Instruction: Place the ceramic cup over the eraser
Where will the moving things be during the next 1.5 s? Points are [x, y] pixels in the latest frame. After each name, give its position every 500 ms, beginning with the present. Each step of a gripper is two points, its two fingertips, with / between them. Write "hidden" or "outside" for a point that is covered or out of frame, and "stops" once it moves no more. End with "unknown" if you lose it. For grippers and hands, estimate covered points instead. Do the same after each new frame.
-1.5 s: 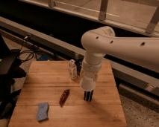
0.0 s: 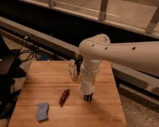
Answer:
white ceramic cup: [87, 87] [88, 88] [88, 90] [88, 91]
robot's right gripper: [87, 82]/[89, 82] [85, 81]/[91, 83] [82, 81]/[98, 86] [81, 82]/[99, 88]

